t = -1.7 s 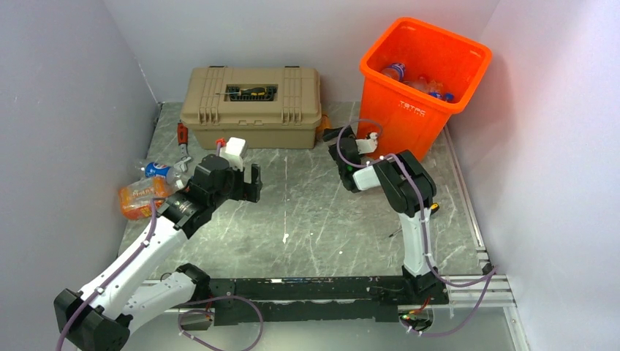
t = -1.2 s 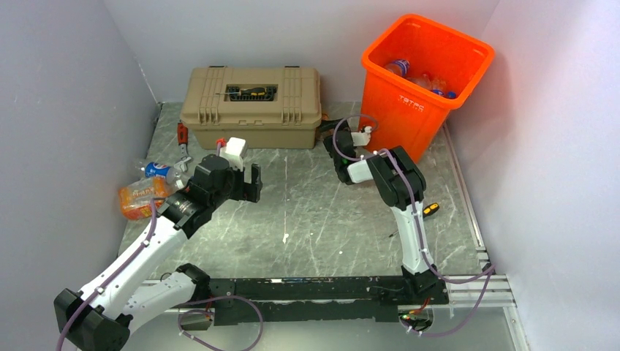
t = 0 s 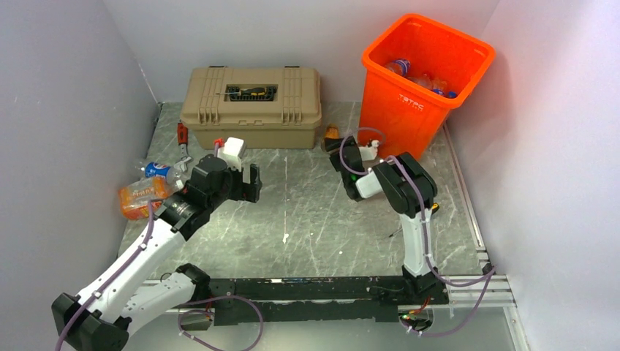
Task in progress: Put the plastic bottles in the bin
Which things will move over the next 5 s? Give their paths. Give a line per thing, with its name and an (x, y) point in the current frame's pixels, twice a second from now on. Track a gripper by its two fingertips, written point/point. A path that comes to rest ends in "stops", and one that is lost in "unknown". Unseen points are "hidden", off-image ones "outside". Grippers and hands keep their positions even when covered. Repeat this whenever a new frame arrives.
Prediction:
small orange juice bottle: (332, 138) (324, 175) (317, 196) (308, 192) (297, 184) (288, 186) (283, 189) (280, 196) (278, 202) (279, 205) (294, 174)
robot's left gripper: (232, 176)/(261, 183) (230, 174)/(258, 181) (244, 165)/(269, 177) (278, 177)/(287, 185) (290, 179)/(294, 186) (295, 186)/(298, 192) (277, 172)/(285, 186) (284, 187)/(288, 211) (286, 194)/(289, 217) (285, 196)/(288, 219) (281, 186)/(289, 219)
robot's right gripper: (326, 140)/(331, 152) (322, 196)/(334, 203) (319, 214)/(331, 205) (308, 215)/(321, 202) (295, 206)/(309, 193) (288, 207)/(302, 193) (297, 207)/(319, 186) (293, 190)/(314, 164) (272, 204)/(294, 184) (267, 198)/(278, 188) (274, 192)/(287, 181)

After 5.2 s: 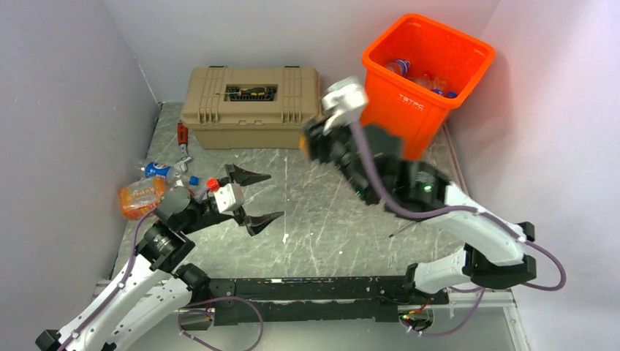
small orange juice bottle: (308, 143) hidden (414, 72) hidden hidden hidden hidden hidden hidden hidden hidden
robot's left gripper: (272, 176)/(284, 210) (262, 167)/(280, 197) (258, 164)/(278, 191) (259, 165)/(279, 192) (260, 165)/(280, 192) (260, 165)/(280, 192) (260, 165)/(280, 192) (261, 166)/(280, 193) (241, 159)/(268, 178) (180, 189)/(209, 177) (161, 201)/(191, 190)
robot's right gripper: (304, 125)/(322, 118) (436, 6)/(454, 15) (434, 38)/(446, 47) (404, 27)/(432, 44) (359, 43)/(392, 48) (356, 54)/(388, 56) (357, 58)/(378, 58) (358, 58)/(368, 57) (334, 74)/(363, 72) (311, 179)/(331, 174) (303, 223)/(320, 218)

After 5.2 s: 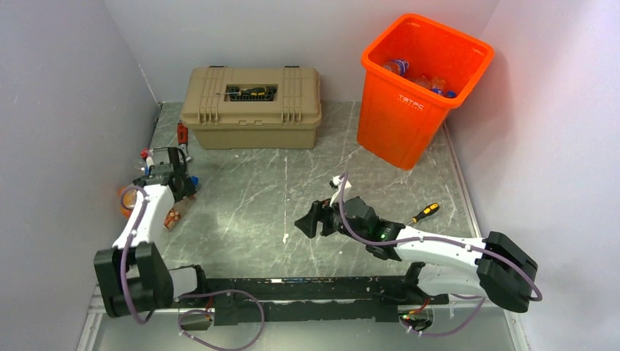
clear bottle with red cap: (178, 212) (175, 210) (189, 209) (197, 207) (207, 182) (218, 151) (267, 179) (271, 186) (271, 186) (273, 188) (304, 177)
robot's left gripper: (155, 207)/(183, 195) (160, 212)/(186, 201) (178, 209)/(199, 202) (187, 211)/(207, 205) (188, 204)/(206, 199) (214, 148)/(231, 150) (272, 175)/(279, 191) (276, 178)/(282, 197) (277, 180)/(283, 199) (276, 182)/(283, 200) (263, 168)/(279, 196)
robot's right gripper: (296, 222)/(312, 215) (299, 218)/(316, 210) (298, 219)/(315, 211) (299, 216)/(316, 209) (304, 217)/(320, 209) (306, 212)/(324, 203) (309, 197)/(325, 183) (275, 188)/(293, 171) (266, 184)/(282, 172) (268, 184)/(279, 175) (293, 176)/(305, 168)

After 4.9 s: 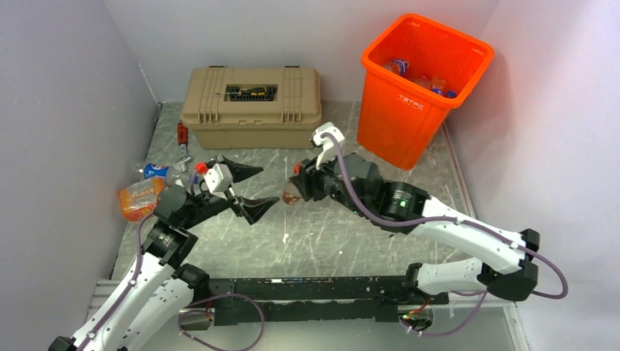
clear bottle with red cap: (294, 184) (377, 117) hidden hidden hidden hidden (449, 88) stops
robot's left gripper: (263, 168)/(279, 196) (254, 162)/(274, 187) (237, 157)/(264, 172) (195, 159)/(228, 158) (188, 162)/(221, 157) (180, 165)/(212, 160) (173, 172)/(202, 175) (176, 151)/(199, 165) (185, 166)/(206, 178) (170, 174)/(190, 184) (173, 180)/(190, 190)
robot's right gripper: (292, 176)/(305, 168) (377, 106)/(395, 103) (438, 11)/(457, 19) (452, 36)/(465, 44) (441, 19)/(467, 38) (355, 50)/(384, 57) (331, 163)/(352, 161) (318, 216)/(334, 207) (317, 218)/(333, 208) stops

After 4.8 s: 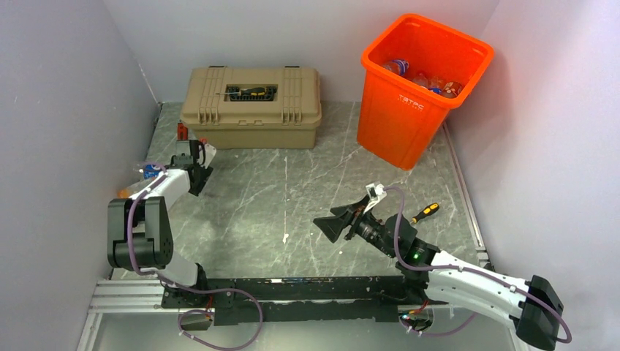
clear Pepsi bottle with blue label: (162, 173) (161, 173) (160, 174) (160, 174) (160, 174) (160, 174) (158, 165) (167, 149) (217, 154) (276, 170) (296, 183)
robot's left gripper: (173, 179)/(190, 189) (175, 183)/(188, 191) (170, 171)/(189, 184) (186, 168)/(203, 184) (189, 168)/(202, 182) (188, 172)/(197, 184) (190, 177)/(195, 183) (196, 169)/(199, 173) (252, 183)/(255, 187) (298, 208)/(298, 213) (316, 224)/(316, 228)
robot's right gripper: (314, 219)/(331, 209) (314, 219)/(330, 209) (313, 220)/(329, 210) (310, 222)/(327, 213) (309, 223)/(327, 214) (310, 221)/(328, 212) (311, 221)/(328, 212) (310, 222)/(327, 213) (319, 207)/(338, 196) (340, 177)/(359, 156) (298, 195)/(317, 175)

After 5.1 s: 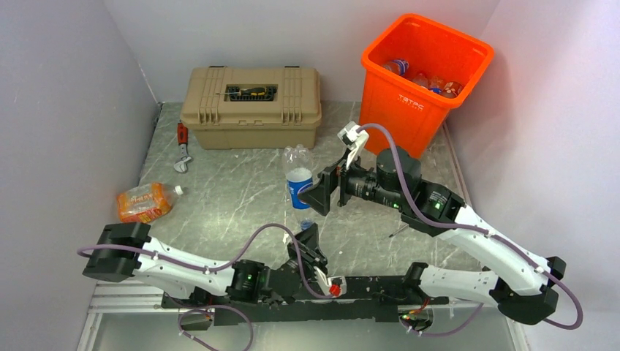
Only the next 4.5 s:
clear Pepsi bottle with blue label: (300, 184) (305, 187) (353, 138) (424, 53) (425, 48) (426, 51) (423, 64) stops
robot's left gripper: (318, 225)/(318, 229) (320, 230)/(320, 234) (318, 217)/(322, 239) (266, 177)/(291, 201) (229, 164)/(262, 180) (215, 166)/(251, 180) (221, 168)/(255, 181) (203, 168)/(238, 172) (150, 206)/(169, 182) (160, 232)/(160, 204)
robot's right gripper: (298, 194)/(318, 174) (287, 192)/(308, 175) (304, 166)/(316, 158) (432, 17)/(455, 20) (435, 9)/(452, 15) (417, 29)/(446, 44) (409, 2)/(443, 19) (377, 64)/(408, 69) (315, 166)/(338, 162) (309, 187)/(330, 182)

